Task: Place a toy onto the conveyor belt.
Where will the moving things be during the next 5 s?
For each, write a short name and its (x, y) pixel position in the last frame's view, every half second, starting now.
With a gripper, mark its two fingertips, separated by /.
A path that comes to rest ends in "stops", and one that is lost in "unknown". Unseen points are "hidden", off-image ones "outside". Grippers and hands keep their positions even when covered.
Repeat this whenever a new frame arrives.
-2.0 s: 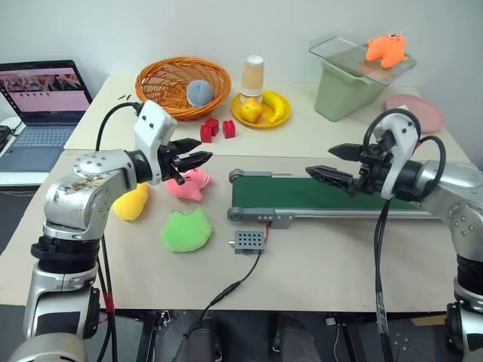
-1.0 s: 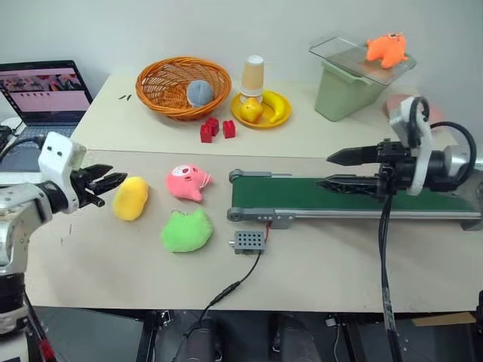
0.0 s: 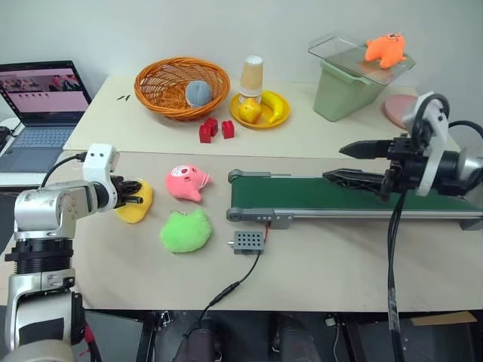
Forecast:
yellow plush toy: (134, 201) (135, 189) (145, 178) (148, 177) (149, 178) (149, 178) (155, 155) (190, 124) (240, 130) (247, 135) (248, 136)
left gripper: (142, 186)/(134, 186) (142, 170)/(135, 170) (162, 129)/(157, 127) (173, 126)/(166, 122) (169, 151)/(158, 147) (165, 176)/(150, 171) (166, 152)/(157, 149) (200, 117)/(193, 116) (249, 120)/(242, 120) (256, 125)/(249, 125) (257, 126)/(250, 126)
right gripper: (322, 175)/(338, 151) (322, 171)/(339, 147) (323, 170)/(340, 146) (323, 171)/(341, 147) (324, 173)/(343, 149) (325, 174)/(344, 150) (325, 175)/(346, 152) (304, 174)/(327, 156) (268, 163)/(294, 151) (250, 155)/(277, 147) (242, 153)/(263, 147)

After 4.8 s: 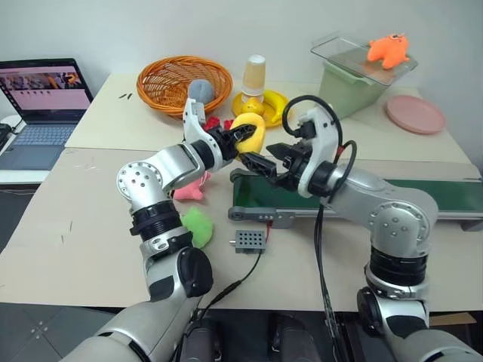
yellow plush toy: (248, 136) (248, 136) (249, 139) (264, 142) (282, 144) (294, 162) (281, 164) (280, 175) (286, 182) (310, 182) (360, 183)
left gripper: (257, 127)/(250, 127) (258, 126)/(251, 126) (260, 126)/(251, 126) (244, 132)/(232, 129) (224, 140)/(210, 133) (222, 171)/(213, 149) (221, 185)/(215, 161) (222, 188)/(216, 164) (223, 187)/(217, 162) (225, 185)/(220, 160) (209, 184)/(203, 160)
right gripper: (239, 155)/(266, 148) (246, 151)/(260, 147) (249, 149)/(257, 147) (265, 152)/(274, 149) (286, 155)/(294, 152) (306, 175)/(308, 169) (297, 168)/(300, 163) (296, 178)/(299, 172) (296, 192)/(295, 176) (295, 201)/(288, 164) (301, 183)/(307, 146)

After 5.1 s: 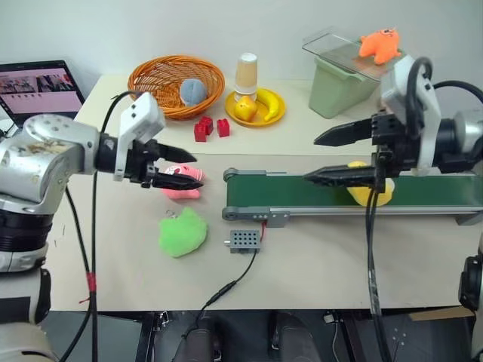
yellow plush toy: (370, 184) (417, 187) (460, 189) hidden hidden hidden hidden hidden hidden hidden hidden
green plush toy: (184, 233) (184, 233) (185, 232) (188, 233) (190, 227) (226, 168) (258, 150) (269, 148) (272, 147) (272, 148) (295, 142)
left gripper: (204, 184)/(198, 160) (180, 206)/(174, 181) (187, 227)/(180, 204) (195, 231)/(189, 216) (197, 221)/(189, 212) (230, 159)/(222, 154) (260, 140)/(253, 137) (272, 138)/(264, 136) (274, 137)/(267, 135) (277, 135)/(264, 133) (245, 159)/(234, 149)
right gripper: (303, 177)/(313, 143) (303, 183)/(314, 160) (308, 180)/(322, 160) (313, 179)/(329, 158) (316, 192)/(331, 168) (305, 198)/(317, 172) (293, 188)/(309, 167) (273, 165)/(291, 158) (270, 157)/(281, 154) (274, 156)/(282, 153) (299, 152)/(306, 149)

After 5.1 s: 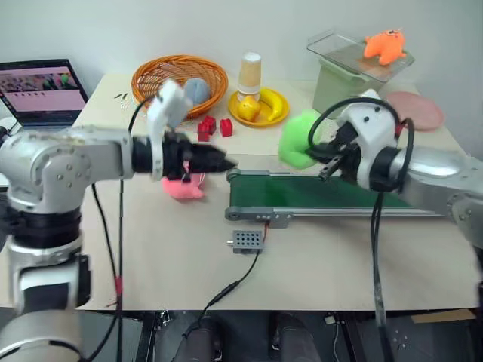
green plush toy: (301, 140) (289, 163) (298, 173) (318, 179) (345, 186) (399, 189) (441, 190) (481, 193) hidden hidden hidden
pink plush toy: (183, 182) (183, 182) (183, 182) (183, 182) (183, 182) (183, 182) (185, 181) (186, 181) (184, 185) (184, 180) (229, 157)
left gripper: (237, 165)/(226, 154) (240, 188)/(232, 173) (241, 191)/(234, 176) (242, 189)/(235, 174) (238, 185)/(229, 170) (206, 162)/(196, 146) (198, 171)/(187, 159) (192, 179)/(180, 170) (188, 186)/(180, 179) (185, 176)/(180, 173) (230, 152)/(224, 148)
right gripper: (305, 152)/(312, 148) (299, 165)/(302, 160) (296, 178)/(298, 163) (294, 194)/(293, 161) (290, 195)/(289, 146) (297, 144)/(314, 125) (296, 143)/(316, 125) (295, 143)/(318, 125) (299, 139)/(323, 121) (303, 137)/(328, 120) (303, 138)/(328, 122)

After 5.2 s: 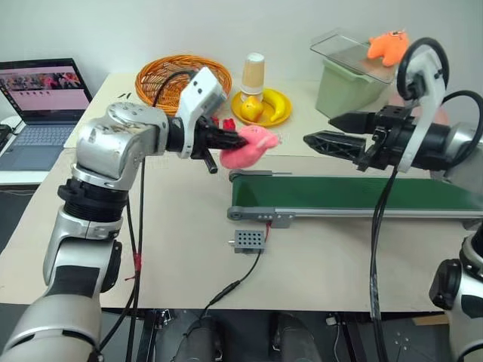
pink plush toy: (248, 148) (260, 169) (287, 186) (331, 195) (373, 195) (423, 197) (457, 198) (481, 200) hidden hidden hidden
left gripper: (248, 143)/(242, 138) (262, 164)/(256, 158) (272, 179)/(265, 162) (266, 175)/(255, 144) (243, 149)/(229, 115) (229, 161)/(211, 129) (231, 157)/(211, 124) (235, 150)/(215, 115) (238, 137)/(217, 101) (231, 145)/(210, 110) (210, 166)/(190, 134)
right gripper: (303, 138)/(328, 122) (313, 133)/(341, 115) (317, 131)/(348, 111) (323, 141)/(352, 118) (334, 165)/(358, 137) (351, 187)/(374, 157) (364, 181)/(389, 150) (372, 171)/(399, 141) (369, 166)/(396, 137) (369, 168)/(395, 139) (364, 174)/(387, 149)

